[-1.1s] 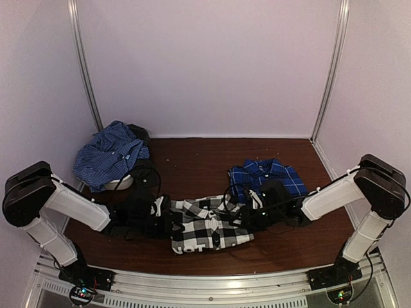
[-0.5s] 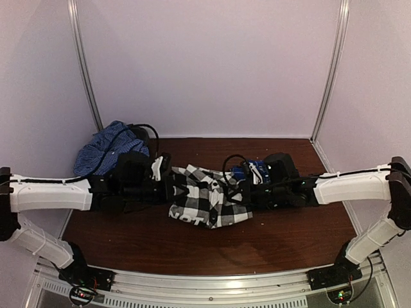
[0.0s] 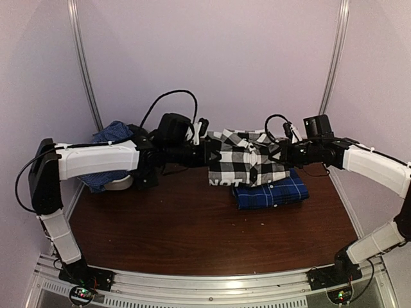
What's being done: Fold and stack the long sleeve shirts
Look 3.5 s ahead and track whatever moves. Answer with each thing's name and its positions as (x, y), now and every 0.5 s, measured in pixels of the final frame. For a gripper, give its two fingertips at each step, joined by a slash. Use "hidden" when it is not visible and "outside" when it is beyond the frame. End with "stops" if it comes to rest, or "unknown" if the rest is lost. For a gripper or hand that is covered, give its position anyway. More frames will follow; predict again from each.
black and white checkered shirt: (247, 158) (265, 175) (267, 178) stops
left gripper: (221, 155)/(220, 158) (242, 173)/(242, 175) (246, 177)/(245, 180) (234, 159)/(232, 162) (180, 136)/(178, 142) (149, 133)/(146, 144) (128, 137)/(126, 154) (122, 137)/(121, 157)
right gripper: (269, 155)/(270, 158) (285, 170)/(286, 173) (287, 174)/(287, 177) (296, 160)/(296, 163) (305, 142)/(306, 147) (311, 136)/(314, 145) (316, 134)/(321, 150) (317, 133)/(324, 151)

